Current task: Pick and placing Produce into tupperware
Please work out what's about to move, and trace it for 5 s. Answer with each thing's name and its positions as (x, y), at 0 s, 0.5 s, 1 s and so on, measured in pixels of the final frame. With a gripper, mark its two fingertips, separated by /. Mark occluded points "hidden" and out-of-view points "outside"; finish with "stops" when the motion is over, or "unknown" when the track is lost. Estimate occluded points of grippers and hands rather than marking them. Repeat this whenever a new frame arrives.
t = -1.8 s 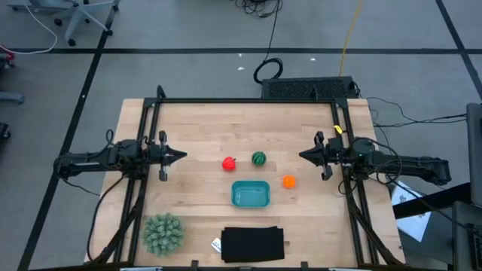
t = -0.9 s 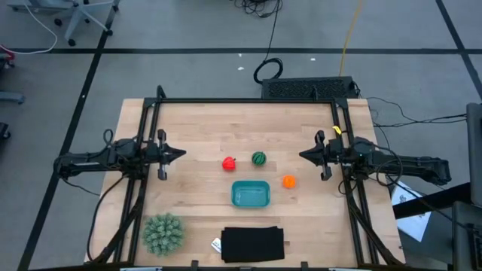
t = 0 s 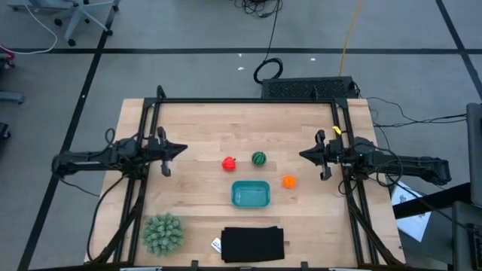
robot's left gripper: (187, 146)/(188, 147) (192, 143)/(192, 144) (200, 127)/(200, 128) (211, 126)/(211, 127) (222, 130)/(223, 131) (234, 135)/(234, 136) (236, 142)/(236, 142) (234, 137)/(234, 143) (226, 141)/(228, 158) (229, 151)/(231, 167) (229, 152)/(233, 167)

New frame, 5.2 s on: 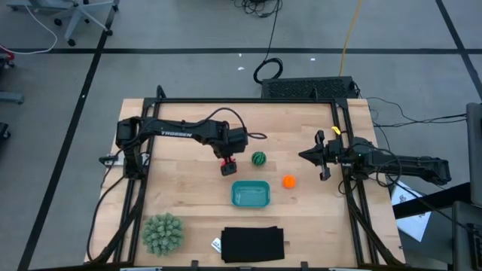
red toy apple: (229, 164) (229, 164) (229, 164) (229, 164) (229, 164) (229, 163) (230, 158) (235, 154) (239, 160) (248, 173) (252, 184)
robot's left gripper: (229, 152)/(232, 168) (229, 150)/(232, 166) (228, 153)/(230, 169) (230, 155)/(232, 170) (230, 158)/(231, 173) (231, 159)/(232, 170) (231, 151)/(231, 163) (236, 144)/(237, 157) (241, 153)/(240, 167) (252, 165)/(250, 179) (255, 179)/(251, 193)

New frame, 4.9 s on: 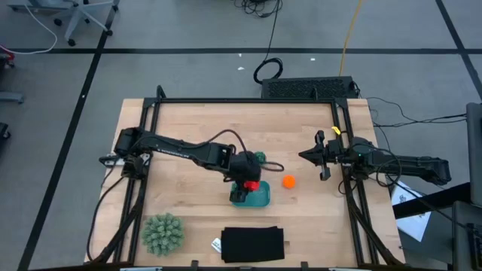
red toy apple: (252, 184) hidden hidden hidden hidden hidden (244, 196) stops
robot's left gripper: (255, 176)/(252, 191) (253, 187)/(244, 199) (256, 189)/(245, 199) (257, 190)/(245, 199) (255, 190)/(244, 199) (255, 192)/(244, 201) (252, 191)/(242, 201) (250, 191)/(241, 201) stops

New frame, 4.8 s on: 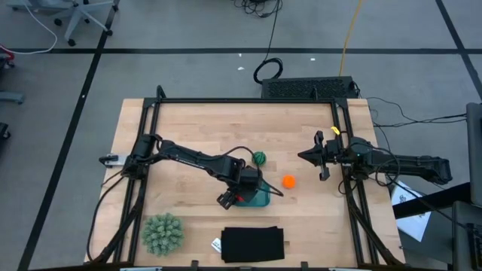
robot's left gripper: (248, 189)/(238, 199) (249, 188)/(238, 199) (249, 184)/(239, 196) (247, 183)/(241, 191) (243, 179)/(243, 179) (227, 150)/(227, 150) (207, 139)/(207, 139) (197, 147)/(197, 147) (194, 153)/(194, 153) (196, 157)/(196, 157) (196, 156)/(196, 156)

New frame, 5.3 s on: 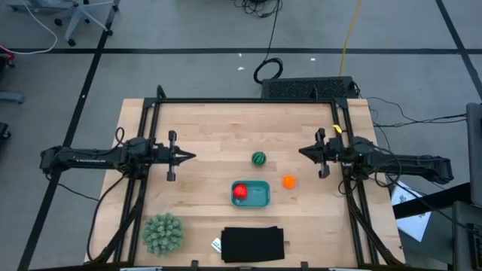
robot's right gripper: (299, 150)/(299, 150) (291, 142)/(291, 142) (279, 135)/(279, 135) (267, 127)/(267, 127) (252, 120)/(252, 120) (244, 118)/(244, 118) (249, 121)/(249, 121) (254, 137)/(251, 131) (259, 147)/(250, 133) (265, 155)/(255, 140) (267, 158)/(255, 147)

